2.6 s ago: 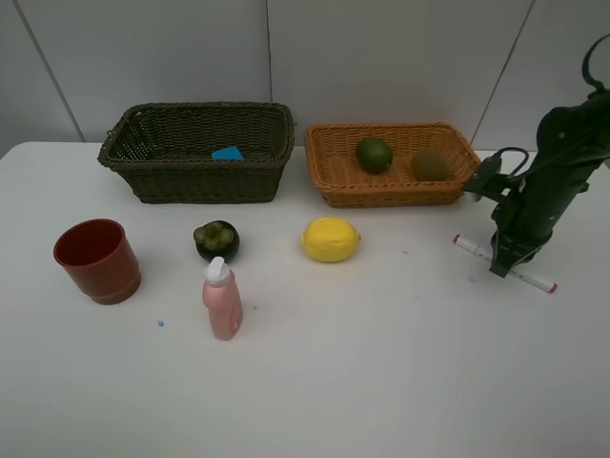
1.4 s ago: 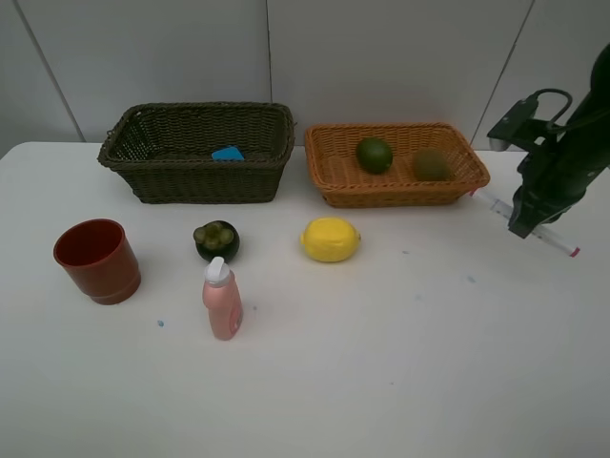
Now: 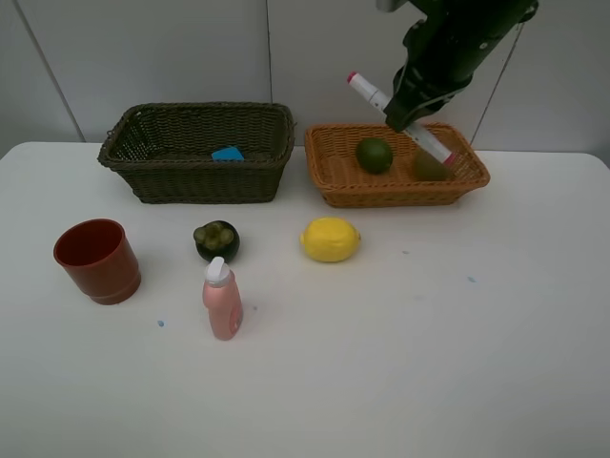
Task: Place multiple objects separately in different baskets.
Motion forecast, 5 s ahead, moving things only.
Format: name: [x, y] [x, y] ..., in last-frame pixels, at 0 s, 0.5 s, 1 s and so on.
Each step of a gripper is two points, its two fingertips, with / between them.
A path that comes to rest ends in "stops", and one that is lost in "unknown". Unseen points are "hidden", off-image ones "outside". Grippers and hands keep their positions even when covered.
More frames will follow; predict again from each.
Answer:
white marker with red ends: [400, 118] [349, 111] [299, 103] [251, 100] [227, 82] [222, 112] [226, 137] [225, 136] hidden hidden hidden
right gripper: [395, 130]/[404, 117] [343, 122]/[353, 110] [294, 114]/[303, 103] [242, 110]/[253, 99] [206, 98]/[229, 88] [203, 133]/[225, 122] [206, 157]/[227, 146] [204, 158]/[226, 149] [204, 156]/[221, 158] [210, 140]/[228, 143] [236, 117]/[255, 112]

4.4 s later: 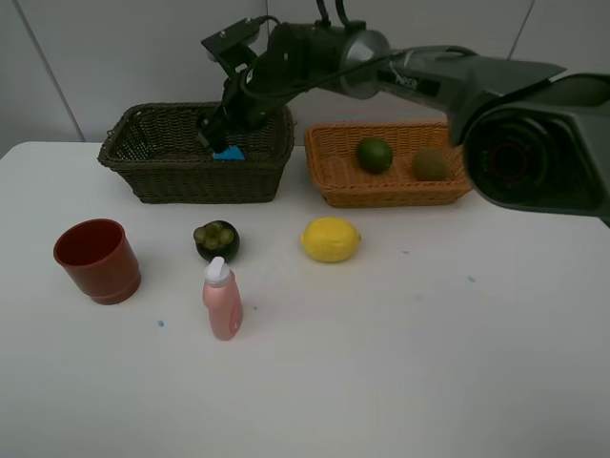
right gripper: [205, 145]/[222, 150] [231, 119]/[249, 117] [251, 120]/[276, 100] [268, 146]/[295, 120] [293, 197]/[318, 168] [303, 232]/[328, 204] [308, 246]/[332, 222] [309, 255]/[338, 225] [312, 264]/[345, 228] [314, 267]/[347, 229] [318, 259]/[349, 227]

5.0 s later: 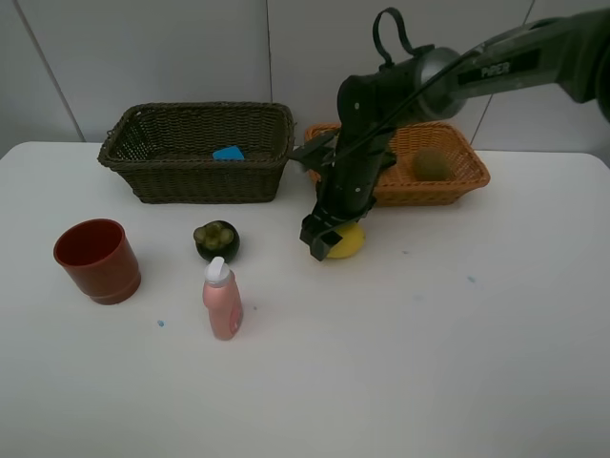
yellow lemon: [337, 237] [337, 237] [339, 238] [353, 207] [353, 163] [357, 124] [368, 126] [370, 151] [362, 160] [350, 164] [344, 165]
right gripper: [318, 259]/[349, 227] [318, 259]/[349, 227] [320, 260]/[351, 227] [332, 231]/[363, 195] [328, 180]/[370, 151] [329, 133]/[380, 112] [341, 132]/[391, 116] [345, 156]/[392, 143] [342, 163]/[392, 150] [338, 164]/[394, 153] [336, 163]/[396, 155]

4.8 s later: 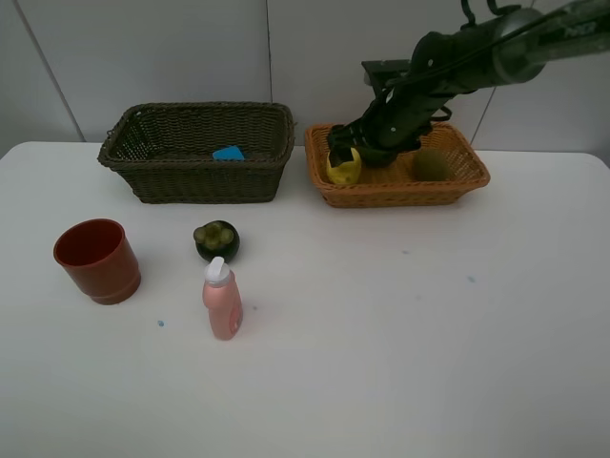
right gripper: [336, 164]/[395, 155] [338, 158]/[397, 151] [344, 139]/[402, 131] outside outside outside outside outside outside outside outside

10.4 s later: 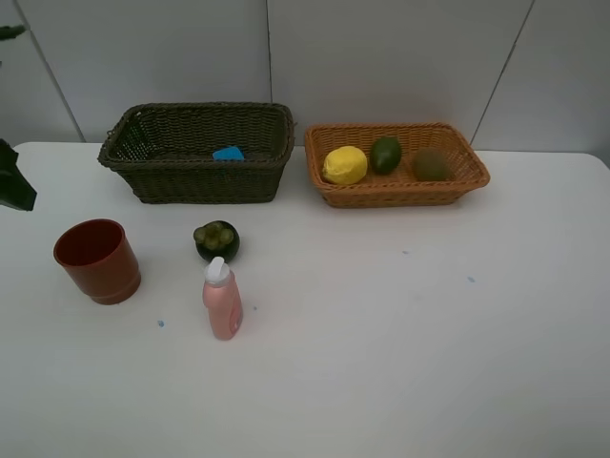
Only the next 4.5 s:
dark red cup: [98, 260] [98, 260] [98, 260] [98, 260] [97, 261] [91, 261] [86, 220] [75, 116] [87, 66] [134, 95]
left gripper: [32, 205]/[0, 210] [60, 224]/[14, 230] [88, 243]/[27, 250] [99, 255]/[41, 264] [92, 262]/[61, 270] [80, 263]/[72, 267] [75, 222]/[67, 226] [61, 118]/[53, 123] [73, 65]/[65, 70] [122, 88]/[116, 92]

